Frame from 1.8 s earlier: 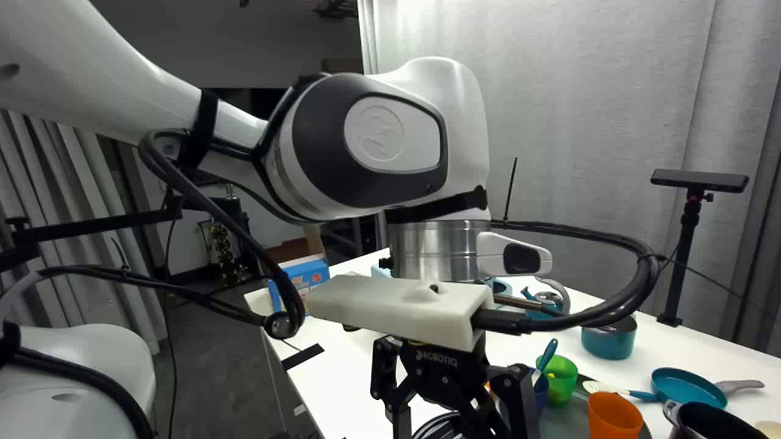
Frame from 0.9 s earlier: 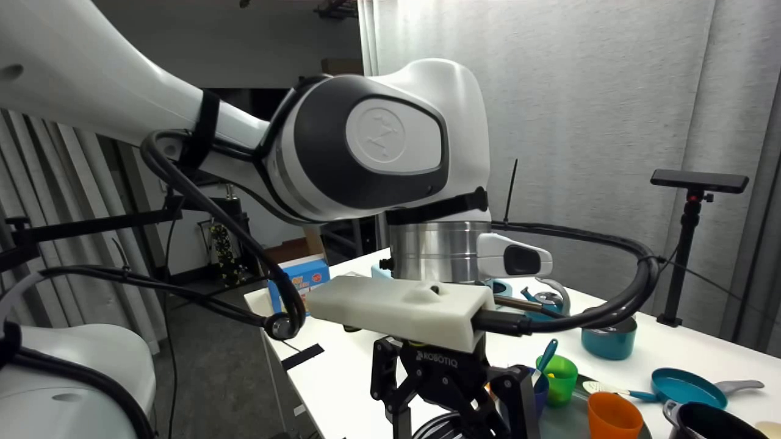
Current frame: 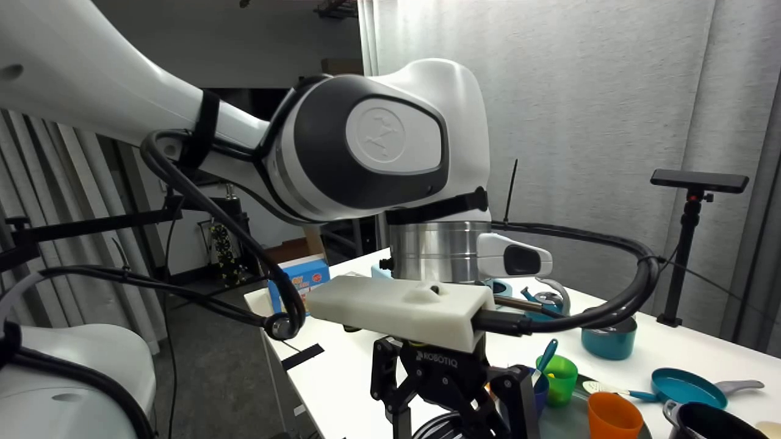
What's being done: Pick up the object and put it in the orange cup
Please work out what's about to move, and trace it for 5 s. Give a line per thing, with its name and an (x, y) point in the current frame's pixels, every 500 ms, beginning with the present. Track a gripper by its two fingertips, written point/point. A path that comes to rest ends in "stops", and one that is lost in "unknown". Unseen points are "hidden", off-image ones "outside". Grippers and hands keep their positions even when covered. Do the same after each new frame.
gripper: outside outside outside (511, 413)/(433, 399) (534, 365)/(464, 361) (525, 340)/(465, 338) (512, 326)/(459, 325) (509, 322)/(457, 322) (515, 325)/(462, 325) (517, 321)/(466, 322) (507, 318)/(461, 317)

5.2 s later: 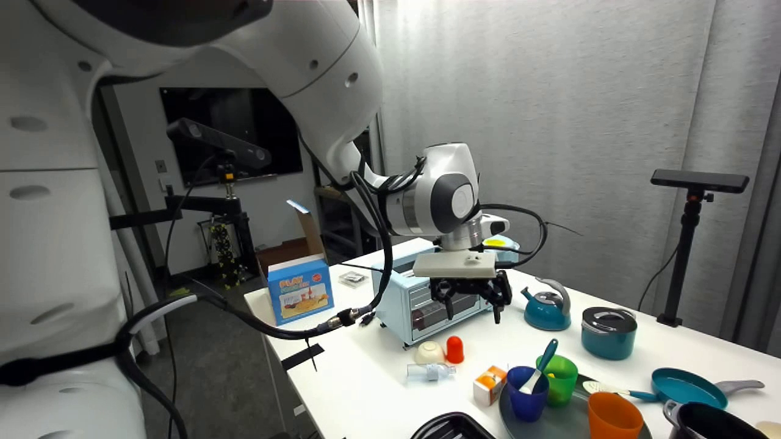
gripper: (498, 320)/(455, 317) (489, 332)/(450, 322) (484, 353)/(449, 337) (487, 365)/(453, 346) (491, 374)/(458, 353) (491, 376)/(459, 355) (490, 379)/(458, 357) (492, 381)/(461, 358) (495, 382)/(463, 358) (493, 382)/(462, 359) (492, 376)/(462, 353)

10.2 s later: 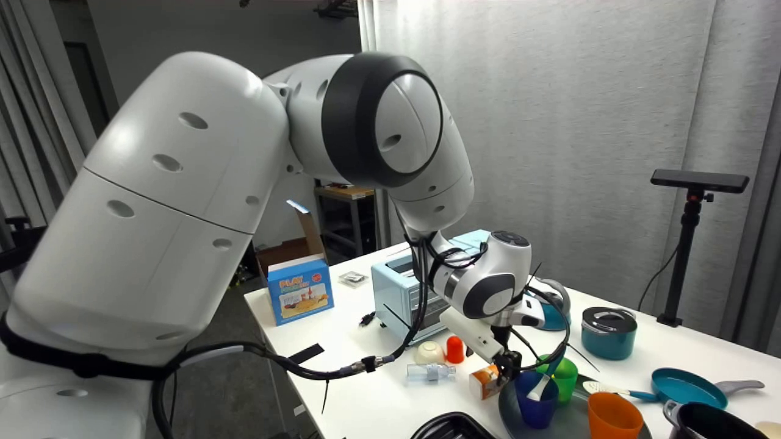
orange and white toy carton: (488, 382) (488, 381) (484, 378) (488, 367) (501, 337) (525, 326) (547, 337) (568, 349) (592, 359) (606, 357) (615, 357)
gripper: (499, 382)/(471, 356) (500, 383)/(474, 359) (495, 379)/(481, 366) (498, 373)/(485, 361) (510, 334)/(494, 324) (539, 319)/(521, 311) (561, 322)/(541, 313) (583, 345)/(561, 335) (611, 358)/(586, 346) (628, 351)/(602, 339) (631, 354)/(606, 342)

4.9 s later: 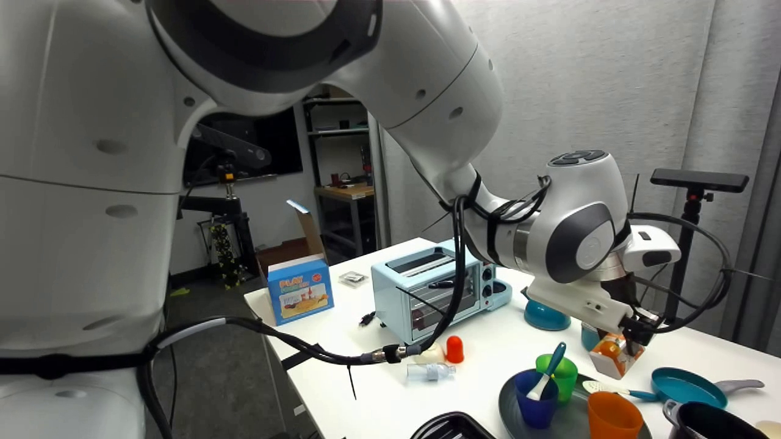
orange and white toy carton: (616, 354) (608, 376) (616, 387) (619, 395) stops
gripper: (633, 352)/(607, 340) (624, 374)/(599, 362) (634, 382)/(609, 369) (639, 390)/(613, 377) (642, 397)/(612, 381) (653, 402)/(600, 373) (640, 394)/(590, 367) (643, 384)/(590, 360) (632, 378)/(580, 356) (594, 360)/(545, 344) (569, 342)/(523, 331)

